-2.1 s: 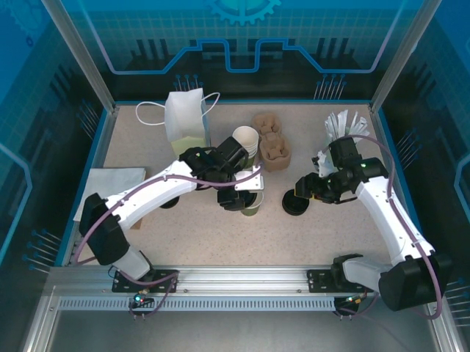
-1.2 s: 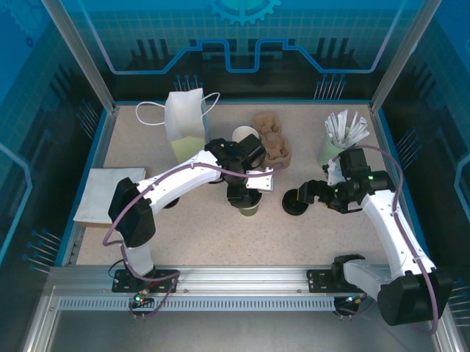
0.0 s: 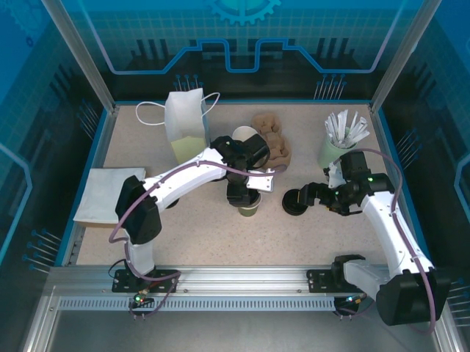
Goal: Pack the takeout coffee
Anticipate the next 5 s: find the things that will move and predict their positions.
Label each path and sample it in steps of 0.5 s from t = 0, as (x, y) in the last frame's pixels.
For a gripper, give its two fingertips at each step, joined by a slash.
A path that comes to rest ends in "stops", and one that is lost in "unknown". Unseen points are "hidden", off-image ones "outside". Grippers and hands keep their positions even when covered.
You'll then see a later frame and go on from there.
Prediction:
robot's left gripper: (244, 183)/(243, 202) (245, 184)/(243, 204) (247, 181)/(245, 204) (237, 165)/(245, 191) (217, 183)/(235, 186) (226, 188)/(240, 187) (227, 193)/(240, 191) (228, 193)/(240, 192) (229, 194)/(240, 193) (229, 195)/(241, 193) (227, 184)/(244, 182)
robot's right gripper: (301, 200)/(325, 207) (302, 200)/(325, 207) (302, 200)/(325, 207) (296, 198)/(315, 204) (267, 194)/(283, 196) (256, 193)/(270, 193) (255, 193)/(267, 194) (256, 194)/(263, 195) (257, 195)/(263, 195) (256, 195)/(264, 195) (251, 191)/(269, 190)

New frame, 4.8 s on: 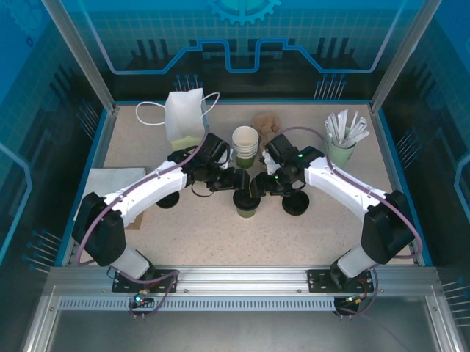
robot's left gripper: (229, 187)/(246, 186) (213, 195)/(231, 190) (202, 205)/(219, 198) (215, 207)/(229, 200) (220, 207)/(234, 199) (224, 209)/(235, 203) (221, 206)/(232, 200) (222, 210)/(231, 206) (226, 209)/(231, 206) stops
robot's right gripper: (254, 194)/(269, 194) (241, 190)/(258, 190) (243, 198)/(257, 198) (248, 205)/(262, 206) (253, 202)/(264, 204) (254, 203)/(264, 204) (254, 203)/(262, 204) stops

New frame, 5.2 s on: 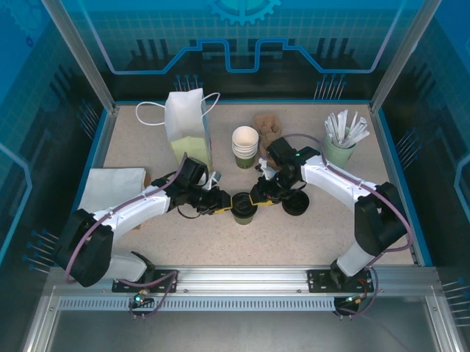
robot's left gripper: (227, 209)/(232, 207) (226, 209)/(232, 206) (222, 207)/(233, 203) (222, 207)/(234, 201) (218, 209)/(233, 202) (216, 209)/(232, 198) (210, 199)/(225, 187) (195, 197)/(212, 186) (191, 199)/(209, 188) stops
robot's right gripper: (253, 205)/(260, 206) (252, 203)/(259, 204) (249, 201)/(258, 201) (249, 200)/(260, 200) (249, 201)/(259, 201) (247, 201)/(257, 201) (242, 196)/(257, 195) (235, 203)/(257, 188) (234, 211)/(252, 191) stops

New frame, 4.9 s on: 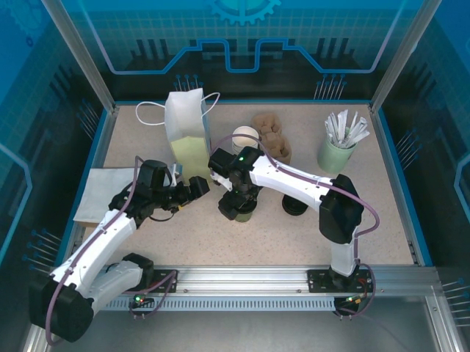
green paper cup: (243, 207) (244, 206) (245, 206) (245, 206) (246, 206) (246, 205) (246, 205) (246, 205) (245, 206) (261, 202) (324, 191)
black cup lid: (244, 202) (244, 202) (245, 202) (245, 202) (246, 201) (246, 201) (246, 201) (245, 201) (245, 202) (262, 199) (328, 188)
robot's right gripper: (232, 214)/(250, 194) (232, 212)/(250, 192) (233, 212)/(251, 192) (235, 213)/(253, 193) (235, 212)/(253, 192) (235, 210)/(254, 190) (237, 211)/(256, 192) (235, 212)/(254, 194) (235, 214)/(253, 196) (247, 209)/(266, 194) (314, 190)/(338, 189)

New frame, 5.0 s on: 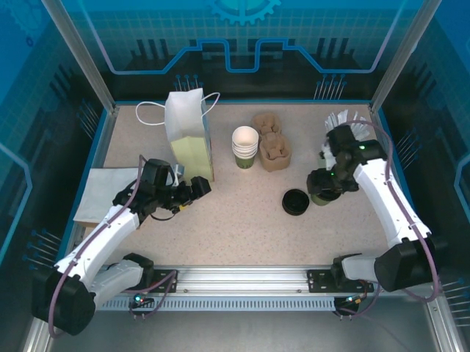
green paper cup: (324, 191) (340, 188) stops
black cup lid: (328, 188) (343, 183) stops
paper bag with handles: (189, 138) (189, 138) (189, 138) (189, 138) (189, 138) (189, 138) (189, 138) (190, 136) (195, 147) (203, 167) (206, 172)
robot's left gripper: (192, 201)/(210, 189) (192, 198)/(210, 187) (193, 198)/(211, 187) (193, 195)/(211, 184) (183, 172)/(202, 162) (150, 140)/(171, 128) (159, 131)/(170, 127) (166, 129)/(166, 129) (173, 143)/(173, 143) (183, 170)/(183, 170) (176, 173)/(191, 168)
robot's right gripper: (313, 190)/(337, 189) (330, 182)/(353, 185) (326, 180)/(353, 185) (329, 177)/(356, 183) (332, 152)/(361, 157) (312, 149)/(335, 151) (312, 155)/(335, 157) (313, 156)/(336, 158) (306, 159)/(329, 161) (287, 152)/(305, 151) (281, 141)/(296, 138)

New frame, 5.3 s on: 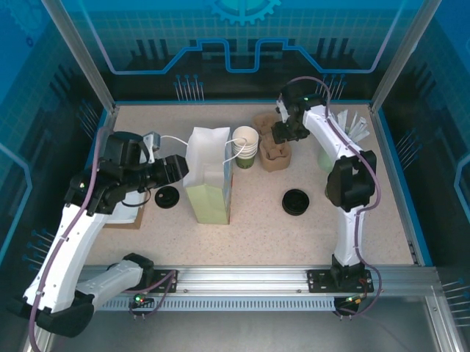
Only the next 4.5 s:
brown pulp cup carrier: (271, 136) (271, 136) (271, 136) (271, 136) (271, 136) (272, 136) (272, 136) (273, 135) (274, 133) (277, 109)
robot's left gripper: (169, 172)/(186, 167) (167, 173)/(185, 167) (167, 172)/(185, 166) (167, 172)/(185, 167) (166, 172)/(185, 167) (166, 172)/(185, 167) (166, 172)/(185, 167) (167, 172)/(186, 166) (167, 172)/(186, 166) (173, 161)/(190, 156)
robot's right gripper: (279, 141)/(292, 138) (282, 142)/(289, 140) (284, 143)/(288, 142) (284, 139)/(287, 139) (282, 138)/(288, 137) (281, 145)/(293, 144) (282, 146)/(288, 145) (282, 144)/(284, 144) (284, 140)/(285, 140) (289, 122)/(290, 122)

